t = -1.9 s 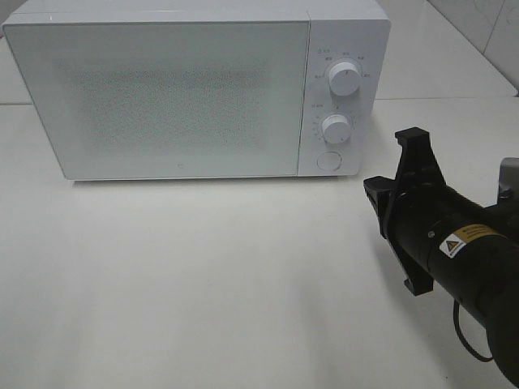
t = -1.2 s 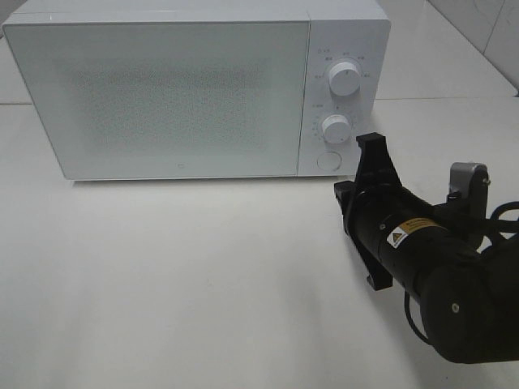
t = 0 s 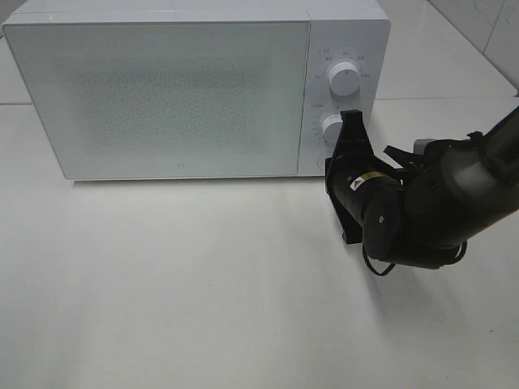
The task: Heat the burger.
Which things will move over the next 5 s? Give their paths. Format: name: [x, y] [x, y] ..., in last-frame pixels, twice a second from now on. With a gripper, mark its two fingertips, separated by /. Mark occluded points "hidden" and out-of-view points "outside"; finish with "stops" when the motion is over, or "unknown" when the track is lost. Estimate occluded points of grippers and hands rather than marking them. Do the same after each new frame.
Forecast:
white microwave door: [165, 100] [165, 100] [165, 100] [164, 101] [164, 102] [123, 141] [81, 179] [54, 199] stops
right gripper: [330, 161]/[332, 170] [329, 157]/[331, 165] [328, 160]/[330, 167] [327, 159]/[329, 166] [326, 158]/[328, 165] [326, 158]/[328, 164] [327, 157]/[328, 164] [327, 160]/[329, 168] [322, 180]/[325, 189] [321, 194]/[324, 201] [340, 182]/[338, 190]

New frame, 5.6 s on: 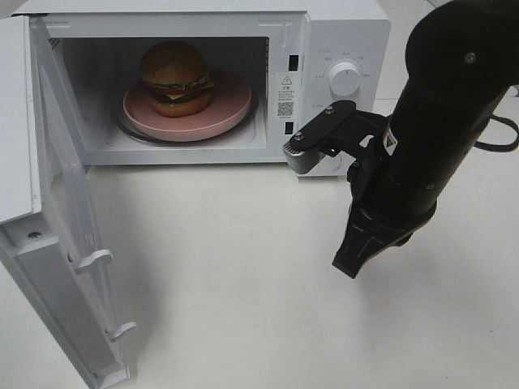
right gripper: [363, 168]/[354, 177] [345, 142]/[356, 199] [328, 101]/[350, 176] [293, 71]/[326, 174] [259, 54]/[280, 157] [237, 66]/[252, 161] [217, 75]/[228, 164] [209, 78]/[216, 159] [202, 82]/[206, 153] [203, 97]/[206, 141] [207, 116]/[208, 131]

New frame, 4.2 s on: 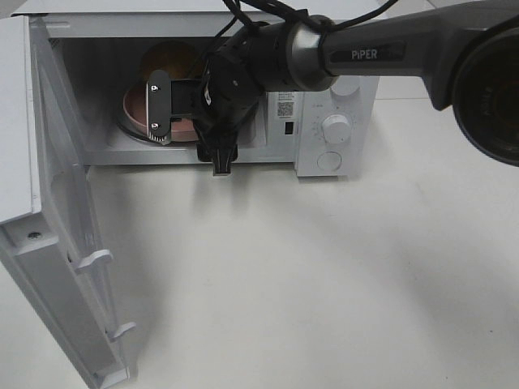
pink plate: [187, 106] [191, 106] [197, 107] [200, 112] [198, 118] [194, 122] [211, 131] [244, 137] [283, 140] [370, 145] [457, 151]
burger: [175, 79] [179, 79] [188, 80] [191, 85] [188, 88] [185, 87] [198, 94] [233, 96] [277, 94] [367, 102] [458, 110]
right gripper: [201, 84]/[205, 148] [205, 106]/[207, 136] [208, 117]/[210, 131] [212, 123]/[214, 135] [218, 128]/[220, 141] [225, 132]/[228, 144] [248, 140]/[251, 153] [291, 145]/[295, 159] [324, 146]/[328, 160] outside outside

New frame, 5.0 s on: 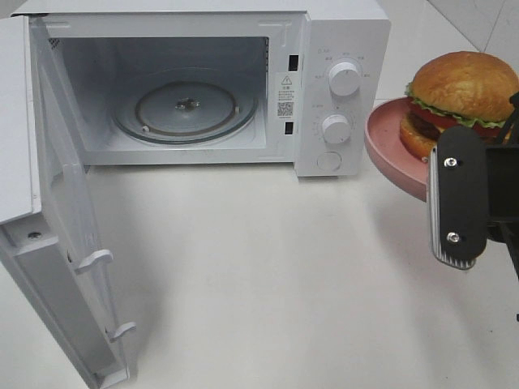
pink plate: [462, 152] [497, 150] hidden hidden hidden hidden hidden hidden [509, 278] stops
right gripper: outside outside outside outside outside outside [511, 292]/[500, 301] [506, 302]/[491, 312] [504, 286]/[472, 305] [509, 241]/[452, 270] [517, 227]/[479, 244]

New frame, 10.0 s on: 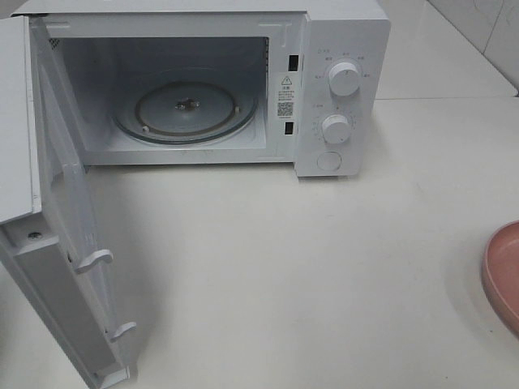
white microwave door: [54, 199] [54, 199] [54, 199] [93, 168] [133, 138] [165, 113] [165, 106] [165, 103] stops
left gripper: outside outside outside outside outside [149, 112]/[163, 152] [205, 92]/[228, 124] [248, 84]/[272, 112] [267, 83]/[293, 112] [260, 140]/[297, 152] [193, 186]/[254, 202]

